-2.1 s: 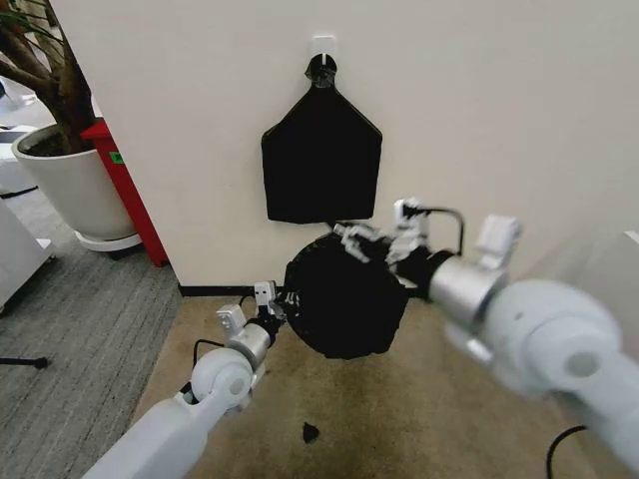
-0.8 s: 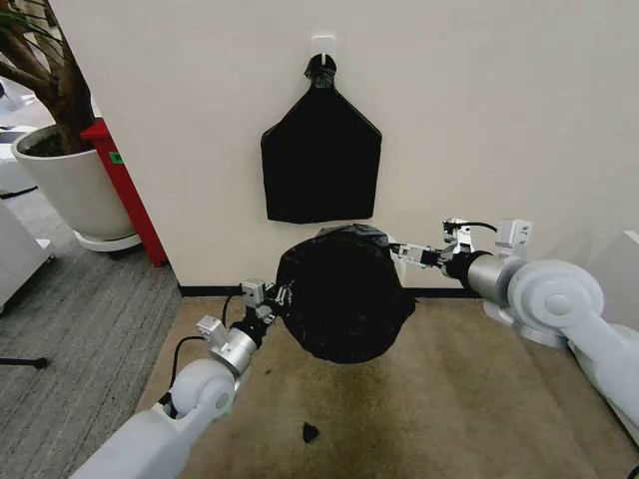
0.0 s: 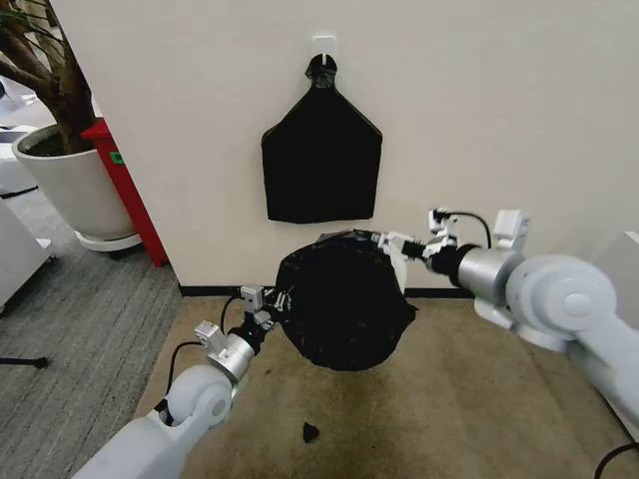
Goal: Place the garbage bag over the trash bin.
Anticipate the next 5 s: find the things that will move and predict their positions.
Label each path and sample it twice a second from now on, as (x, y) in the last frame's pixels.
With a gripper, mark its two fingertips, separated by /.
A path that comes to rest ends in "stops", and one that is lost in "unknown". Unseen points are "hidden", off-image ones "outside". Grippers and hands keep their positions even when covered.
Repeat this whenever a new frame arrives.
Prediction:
black garbage bag: (342, 300) (346, 304) (342, 303) (333, 295) (332, 288) (338, 304) (340, 307) (343, 309) (345, 308) (350, 305) (355, 303)
white trash bin: (346, 297) (350, 300) (346, 299) (337, 293) (338, 290) (346, 309) (348, 311) (352, 312) (353, 310) (357, 308) (362, 306)
robot's left gripper: (296, 275)/(296, 275) (299, 277)/(299, 278) (297, 282)/(297, 282) (281, 289)/(281, 289) (294, 308)/(294, 307) (299, 323)/(300, 323) (302, 325)/(302, 325) (305, 326)/(305, 326) (306, 324)/(306, 324) (311, 322)/(312, 321) (314, 324)/(314, 324)
robot's right gripper: (401, 244)/(368, 235) (414, 250)/(382, 239) (410, 253)/(378, 243) (450, 255)/(422, 241) (421, 316)/(397, 302) (415, 336)/(390, 318) (427, 339)/(400, 321) (432, 345)/(403, 326) (430, 342)/(401, 321) (411, 363)/(384, 345) (396, 371)/(368, 355)

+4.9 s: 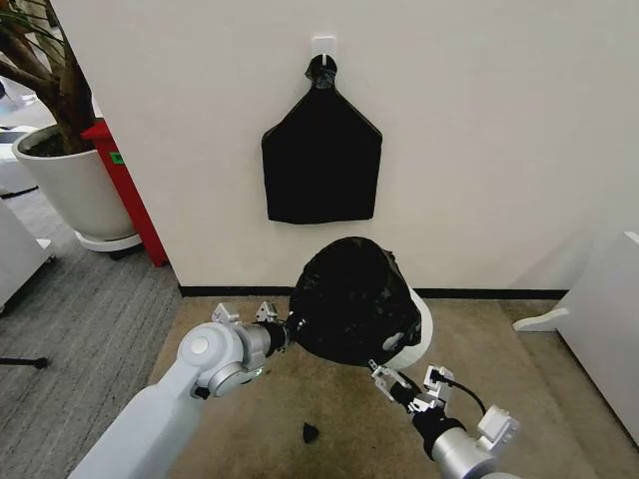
black garbage bag: (354, 303) (356, 302) (352, 305) (344, 322) (353, 354) (354, 360) stops
white trash bin: (361, 306) (364, 305) (358, 307) (346, 324) (353, 357) (354, 363) stops
robot's left gripper: (314, 324)/(314, 324) (317, 322)/(317, 322) (315, 322)/(315, 322) (295, 328)/(295, 327) (306, 348)/(306, 348) (308, 357)/(308, 357) (296, 354)/(312, 350) (282, 357)/(316, 346) (292, 358)/(322, 342) (297, 367)/(324, 350) (303, 368)/(330, 352)
robot's right gripper: (395, 370)/(368, 353) (409, 378)/(379, 363) (403, 380)/(372, 363) (467, 357)/(429, 341) (512, 321)/(468, 308) (506, 322)/(463, 310) (504, 321)/(462, 307) (492, 323)/(450, 310) (490, 328)/(447, 315) (456, 297)/(418, 284) (415, 297)/(382, 287)

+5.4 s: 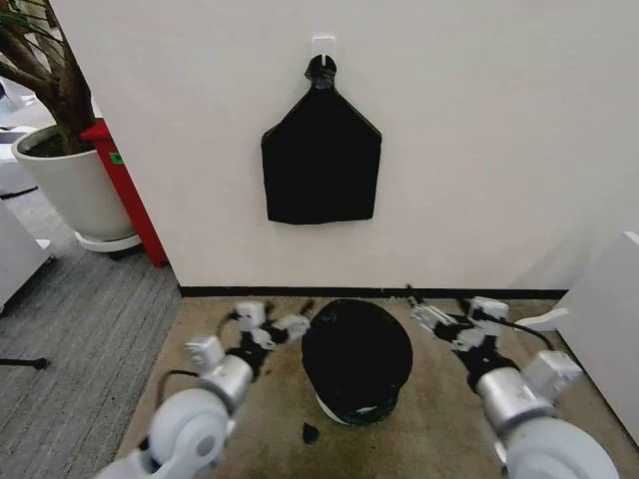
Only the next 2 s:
robot's left gripper: (268, 298)/(304, 297) (118, 285)/(171, 293) (120, 348)/(179, 352) stops
robot's right gripper: (457, 293)/(416, 287) (551, 351)/(499, 349) (548, 365)/(491, 357) stops

